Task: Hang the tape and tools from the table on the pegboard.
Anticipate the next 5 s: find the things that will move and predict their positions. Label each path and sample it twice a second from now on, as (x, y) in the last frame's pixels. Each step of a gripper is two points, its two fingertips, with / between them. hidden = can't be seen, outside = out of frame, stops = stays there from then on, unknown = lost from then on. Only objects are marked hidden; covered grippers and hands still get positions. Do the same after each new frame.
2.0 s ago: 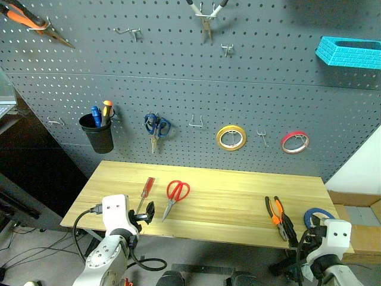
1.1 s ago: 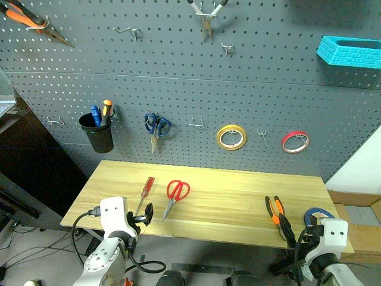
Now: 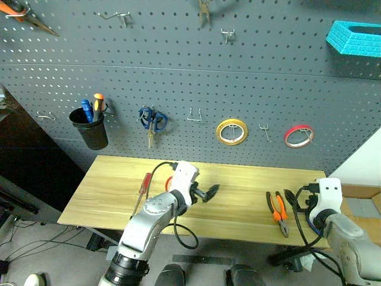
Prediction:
blue tape roll: (321, 219) (318, 211) (318, 205) (316, 201) (316, 190) (295, 169) (274, 147) (264, 137) (260, 135) (258, 128) (261, 119)
orange and black combination pliers: (278, 213) (276, 206) (277, 200) (278, 197) (279, 197) (278, 201) (276, 204) (275, 206) (274, 206) (274, 201) (276, 196)
red-handled scissors: (173, 193) (169, 188) (168, 183) (168, 181) (169, 180) (170, 184) (172, 188) (173, 190) hidden (171, 186) (168, 179)
red-handled screwdriver: (142, 191) (137, 189) (135, 184) (135, 181) (135, 181) (137, 184) (138, 188) (139, 190) (140, 191) (139, 185) (135, 180)
left gripper: (190, 173)/(219, 185) (234, 184)/(255, 201) (238, 189)/(258, 209) (243, 188)/(264, 209) (252, 173)/(266, 197) (238, 159)/(256, 179) (223, 145)/(245, 161) (215, 135)/(239, 149) (213, 157)/(236, 171) (208, 184)/(233, 199) (214, 179)/(239, 193)
right gripper: (284, 189)/(316, 188) (290, 190)/(317, 192) (296, 203)/(318, 202) (295, 200)/(317, 201) (302, 200)/(311, 200) (282, 180)/(290, 179) (262, 161)/(269, 158) (252, 151)/(266, 143) (251, 174)/(276, 163) (254, 184)/(278, 180) (264, 189)/(282, 185)

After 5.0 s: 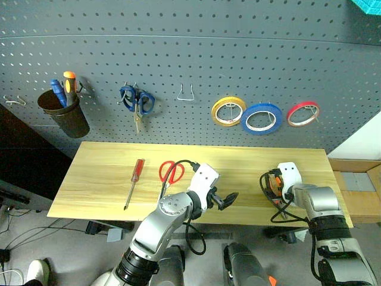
blue tape roll: (261, 119) (263, 119) (268, 119) (274, 129) (279, 133) (280, 133) (278, 133) (282, 134) (280, 134) (276, 134) (272, 129)
orange and black combination pliers: (276, 196) (276, 194) (257, 201) (196, 123) (194, 63) (201, 73) (208, 92) (208, 94) (207, 95) (207, 96) (199, 92)
red-handled scissors: (168, 179) (168, 178) (167, 179) (175, 184) (180, 184) (180, 183) (180, 183) (180, 183) (180, 183) (180, 183) (176, 182)
left gripper: (214, 179)/(239, 193) (214, 179)/(238, 193) (195, 170)/(223, 181) (185, 161)/(210, 173) (180, 131)/(207, 142) (182, 129)/(207, 141) (181, 130)/(205, 142) (168, 132)/(196, 139) (148, 158)/(175, 162) (154, 177)/(177, 185) (161, 180)/(183, 188)
right gripper: (264, 189)/(282, 185) (270, 187)/(279, 185) (245, 190)/(256, 185) (183, 119)/(204, 107) (179, 55)/(205, 44) (187, 65)/(211, 56) (197, 85)/(217, 79) (199, 91)/(228, 77) (198, 144)/(224, 125) (186, 187)/(201, 162) (197, 200)/(209, 175)

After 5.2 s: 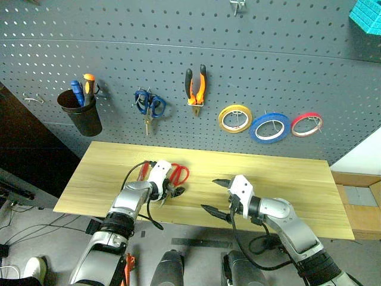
red-handled scissors: (174, 181) (169, 185) (164, 189) (164, 189) (165, 188) (165, 188) (166, 192) (167, 199) (165, 195) (166, 187) (167, 171)
left gripper: (164, 182)/(185, 189) (163, 183)/(180, 188) (164, 184)/(177, 187) (161, 181)/(176, 186) (160, 181)/(176, 187) (162, 182)/(179, 190) (165, 184)/(176, 191) (168, 188)/(172, 190) (165, 184)/(169, 186) (166, 176)/(169, 178) (164, 160)/(168, 161)
right gripper: (201, 205)/(212, 181) (201, 205)/(212, 180) (202, 206)/(213, 181) (203, 204)/(213, 180) (202, 203)/(213, 180) (203, 203)/(214, 179) (203, 201)/(215, 178) (204, 199)/(216, 176) (204, 198)/(215, 175) (205, 197)/(216, 174) (202, 189)/(216, 165)

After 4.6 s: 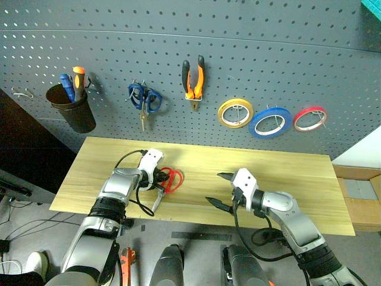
blue tape roll: (270, 123) (273, 125) (277, 131) (279, 136) (278, 137) (276, 137) (274, 137) (272, 136) (271, 132) (274, 123) (276, 114)
orange and black combination pliers: (193, 83) (199, 85) (206, 90) (209, 96) (210, 99) (208, 100) (207, 100) (205, 100) (202, 94) (197, 82) (193, 69)
red-handled scissors: (166, 186) (167, 168) (156, 138) (153, 120) (161, 118) (162, 119) (160, 118) (157, 118) (153, 115) (145, 106) (136, 98)
red-handled screwdriver: hidden hidden (148, 178) (148, 180) (150, 181) (150, 181) (149, 181) (147, 182) (144, 180) (139, 175) (135, 170)
left gripper: (166, 175)/(169, 177) (164, 156)/(167, 157) (150, 129)/(155, 130) (148, 111)/(152, 113) (155, 106)/(160, 109) (156, 107)/(165, 111) (152, 108)/(168, 114) (148, 109)/(172, 117) (140, 119)/(168, 128) (127, 149)/(153, 153) (113, 178)/(139, 179)
right gripper: (205, 197)/(217, 174) (202, 187)/(216, 163) (198, 168)/(216, 145) (197, 153)/(218, 130) (199, 146)/(220, 125) (200, 144)/(221, 124) (201, 145)/(221, 124) (201, 145)/(222, 124) (196, 152)/(217, 130) (185, 168)/(203, 145) (173, 184)/(189, 160)

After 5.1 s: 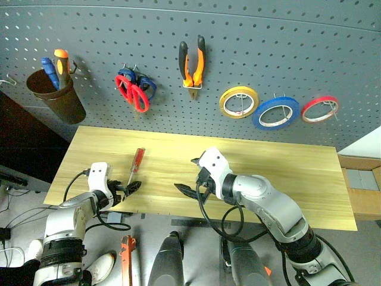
blue tape roll: (276, 113) (276, 112) (275, 112) (282, 119) (289, 134) (286, 135) (284, 134) (276, 131) (276, 130) stops
orange and black combination pliers: (192, 67) (191, 66) (190, 66) (201, 72) (221, 90) (218, 92) (216, 92) (207, 90) (205, 89) stops
red-handled scissors: (133, 98) (131, 96) (131, 96) (142, 98) (166, 105) (165, 107) (166, 108) (158, 109) (154, 109) stops
red-handled screwdriver: (135, 170) (135, 169) (132, 165) (113, 167) (61, 106) (68, 38) (86, 31) (92, 54) (77, 43) (72, 45) (80, 64)
left gripper: (116, 181)/(141, 182) (126, 181)/(136, 182) (128, 177)/(132, 178) (111, 184)/(115, 184) (61, 128)/(66, 128) (69, 64)/(73, 64) (88, 56)/(93, 56) (95, 74)/(99, 74) (83, 68)/(88, 68) (75, 67)/(82, 67) (71, 73)/(88, 72)
right gripper: (174, 184)/(190, 160) (172, 183)/(189, 159) (173, 175)/(190, 152) (171, 169)/(189, 144) (152, 145)/(173, 118) (141, 121)/(166, 98) (145, 116)/(171, 94) (153, 118)/(178, 99) (154, 119)/(179, 99) stops

